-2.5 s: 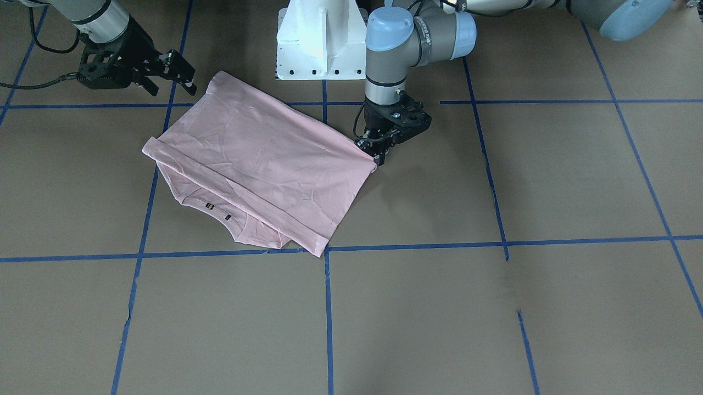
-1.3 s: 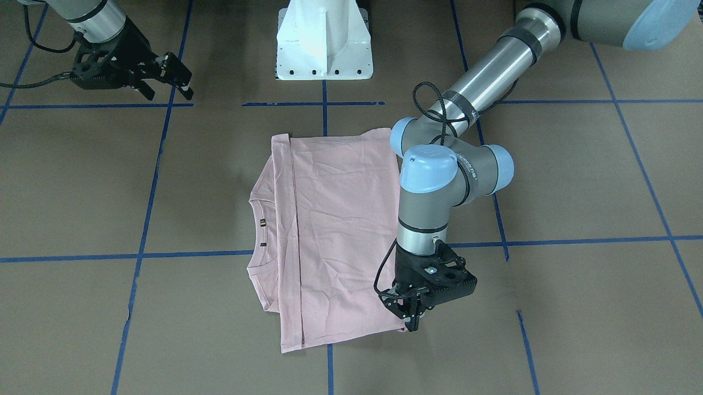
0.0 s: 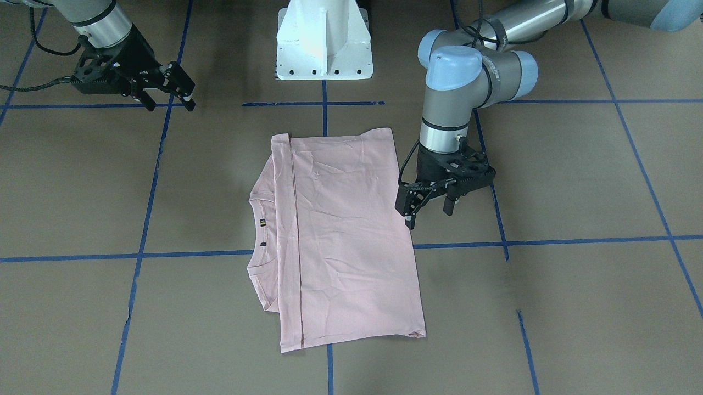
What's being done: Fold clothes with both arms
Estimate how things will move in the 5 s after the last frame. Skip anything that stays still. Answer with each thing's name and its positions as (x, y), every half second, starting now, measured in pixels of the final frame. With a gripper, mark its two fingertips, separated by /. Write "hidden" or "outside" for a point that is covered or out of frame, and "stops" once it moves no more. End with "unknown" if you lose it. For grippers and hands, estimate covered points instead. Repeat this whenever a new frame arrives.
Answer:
robot's left gripper: (445, 216)/(410, 229) (421, 156)/(395, 172) (404, 132)/(379, 148) (399, 126)/(373, 141) (395, 128)/(375, 140) (391, 133)/(379, 140) (383, 133)/(382, 133) (379, 124)/(379, 125) stops
robot's right gripper: (192, 109)/(156, 109) (194, 112)/(158, 112) (196, 112)/(160, 113) (195, 114)/(159, 114) (194, 115)/(157, 115) (194, 114)/(157, 115) (193, 115)/(157, 115) (207, 125)/(172, 121) (247, 141)/(214, 133) (284, 154)/(250, 143) (292, 162)/(259, 151)

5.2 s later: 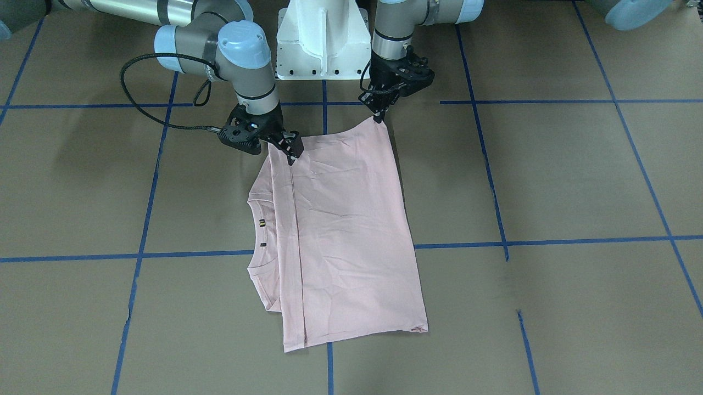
pink t-shirt: (335, 237) (335, 236) (335, 236) (335, 235) (335, 234) (334, 231) (332, 228) (329, 218) (324, 203) (321, 196) (320, 205)
robot's left gripper: (378, 123)/(378, 123) (378, 123)/(378, 123) (378, 123)/(378, 123) (378, 123)/(378, 123) (379, 123)/(378, 124) (378, 123)/(378, 124) (378, 123)/(378, 123) (375, 109)/(374, 110) (368, 90)/(367, 90) (366, 93)/(366, 93) (366, 113)/(366, 113)
robot's right gripper: (291, 163)/(259, 151) (288, 163)/(257, 151) (286, 163)/(257, 152) (285, 162)/(258, 152) (282, 161)/(265, 154) (275, 158)/(273, 157) (273, 153)/(271, 152) (271, 128)/(270, 128) (280, 112)/(279, 112) (275, 123)/(274, 122) (271, 145)/(270, 145)

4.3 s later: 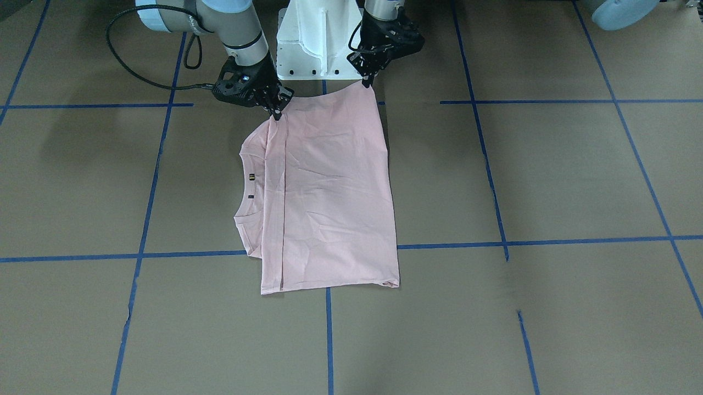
pink t-shirt: (321, 193) (320, 202) (320, 211) (318, 225) (315, 241) (313, 256) stops
robot's left gripper: (366, 88)/(366, 88) (367, 105)/(366, 105) (368, 131)/(368, 132) (371, 186)/(370, 187) (396, 257)/(390, 260) (416, 263)/(385, 279) (479, 255)/(442, 266) (598, 205)/(549, 207) outside/(678, 153) outside outside
robot's right gripper: (278, 117)/(277, 117) (271, 135)/(270, 134) (268, 160)/(267, 160) (269, 205)/(268, 204) (267, 292)/(260, 288) (258, 333)/(219, 316) (148, 348)/(101, 334) outside outside outside outside

